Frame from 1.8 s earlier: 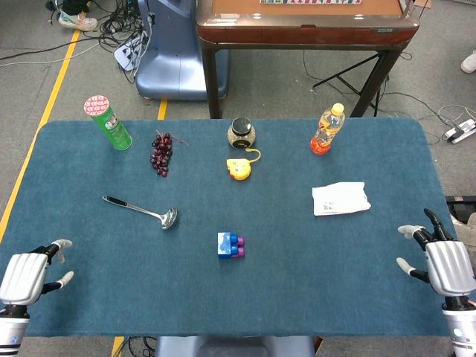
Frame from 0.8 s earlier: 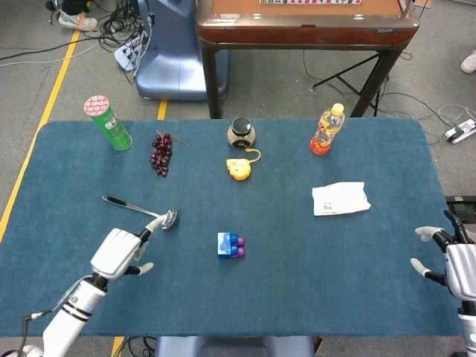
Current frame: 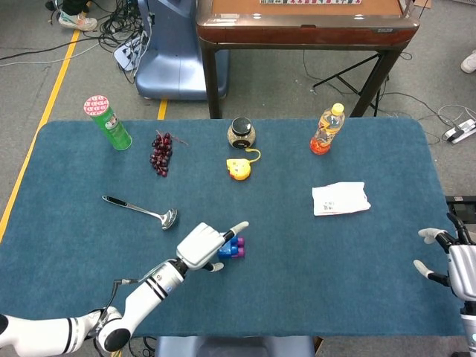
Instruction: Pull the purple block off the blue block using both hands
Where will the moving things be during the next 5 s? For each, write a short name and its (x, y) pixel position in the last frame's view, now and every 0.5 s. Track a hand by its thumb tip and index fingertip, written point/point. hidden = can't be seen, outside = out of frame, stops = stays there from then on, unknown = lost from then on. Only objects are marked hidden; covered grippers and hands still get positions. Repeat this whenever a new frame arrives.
blue toy block: (227, 245) (227, 245) (226, 243) (226, 242) (224, 242) (220, 237) (212, 217) (203, 196) (197, 183) (193, 179) (193, 180)
purple toy block: (238, 248) (238, 248) (236, 248) (236, 248) (235, 248) (232, 241) (226, 218) (219, 195) (214, 182) (211, 177) (212, 177)
left robot hand: (222, 266)/(247, 224) (221, 259)/(244, 217) (217, 253)/(237, 211) (215, 253)/(232, 219) (217, 255)/(229, 228) (215, 250)/(223, 224) (212, 232)/(213, 203) (207, 212)/(203, 181) (203, 200)/(196, 168) (200, 194)/(192, 163) (200, 195)/(193, 163)
right robot hand: (415, 262)/(419, 233) (411, 261)/(415, 232) (406, 261)/(410, 232) (403, 260)/(407, 231) (401, 260)/(405, 231) (397, 254)/(400, 225) (373, 235)/(375, 204) (324, 215)/(321, 175) (273, 202)/(263, 148) (231, 194)/(221, 136) (221, 192)/(212, 136)

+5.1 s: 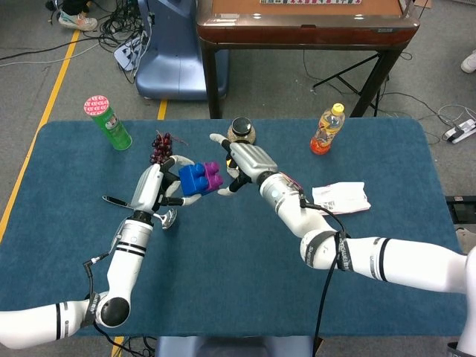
blue toy block: (193, 180) (197, 181) (196, 182) (195, 183) (195, 183) (196, 184) (196, 204) (195, 224) (193, 231) stops
purple toy block: (212, 178) (216, 179) (214, 180) (214, 180) (214, 180) (219, 176) (246, 182) (266, 197) (247, 205) (224, 205) (224, 205)
left robot hand: (200, 196)/(193, 164) (203, 197)/(196, 166) (202, 198)/(195, 166) (202, 198)/(195, 167) (202, 199)/(195, 167) (201, 200)/(194, 169) (197, 218)/(196, 189) (193, 237)/(196, 210) (176, 238)/(182, 201) (136, 230)/(140, 181) (73, 238)/(67, 186)
right robot hand: (219, 192)/(211, 136) (219, 190)/(212, 133) (217, 193)/(209, 137) (215, 195)/(206, 140) (213, 194)/(207, 159) (218, 192)/(213, 163) (246, 198)/(240, 169) (270, 212)/(260, 185) (289, 218)/(274, 181) (324, 221)/(309, 175) (382, 240)/(375, 194)

